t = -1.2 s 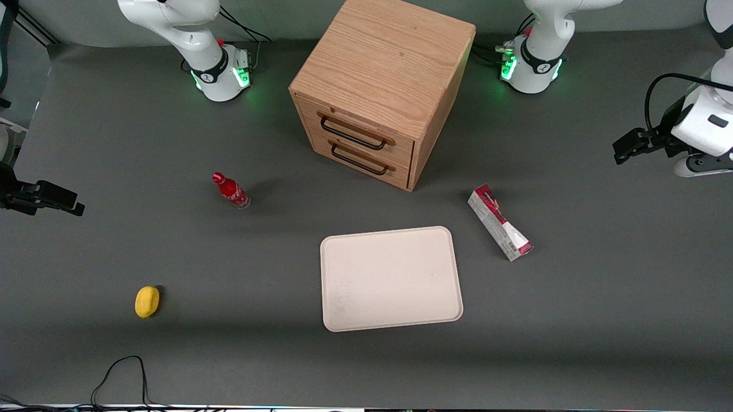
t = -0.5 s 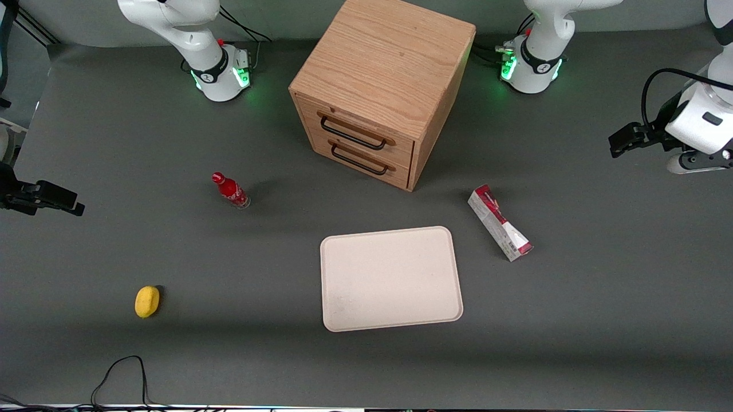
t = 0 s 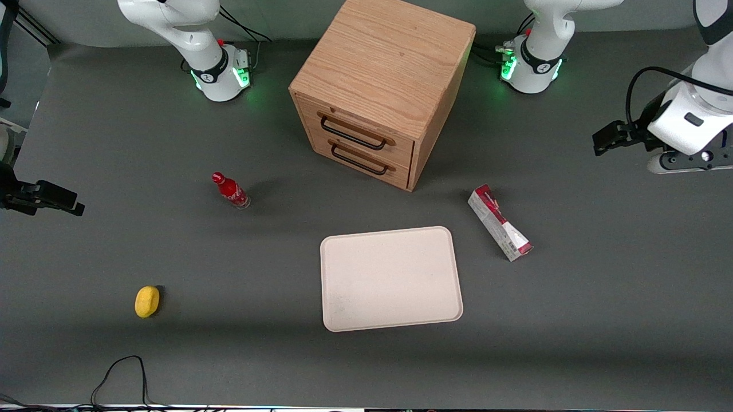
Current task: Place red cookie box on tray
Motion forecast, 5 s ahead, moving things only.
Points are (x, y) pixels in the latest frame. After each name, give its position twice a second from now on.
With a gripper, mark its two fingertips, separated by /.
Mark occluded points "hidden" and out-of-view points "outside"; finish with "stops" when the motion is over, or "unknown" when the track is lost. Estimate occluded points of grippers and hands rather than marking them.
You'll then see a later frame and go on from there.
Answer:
red cookie box: (499, 223) (499, 223) (499, 223) (499, 223) (499, 223) (499, 223) (499, 223) (500, 222) (507, 217) (530, 201) (552, 185)
gripper: (597, 152)/(644, 147) (519, 163)/(562, 150) (507, 185)/(546, 169) (493, 204)/(527, 189) (488, 215)/(517, 201) (486, 218)/(514, 204) (491, 222)/(518, 208) (495, 222)/(505, 216) (499, 220)/(500, 219) (511, 216)/(512, 216) (548, 190)/(549, 189)

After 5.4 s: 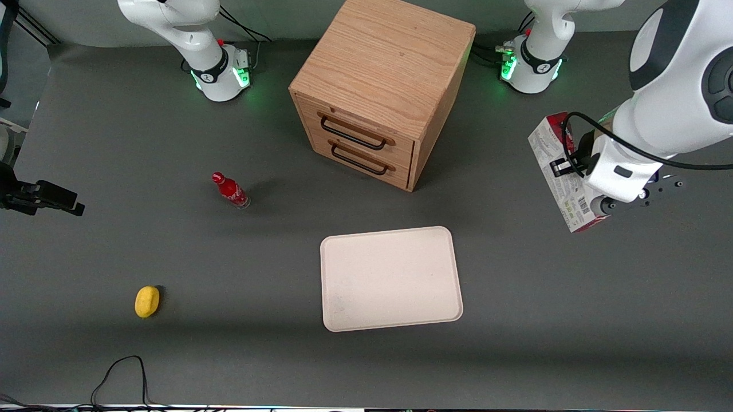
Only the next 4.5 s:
red cookie box: (568, 173) (551, 179) (470, 219) (448, 262) (441, 269) stops
gripper: (564, 170)/(566, 170) (548, 176)/(550, 175) (464, 217)/(466, 217) (445, 260)/(446, 260) (436, 268)/(437, 268) (436, 269)/(437, 269) (426, 272)/(449, 269) (429, 270)/(464, 265) (485, 208)/(527, 203) (594, 171)/(640, 164)

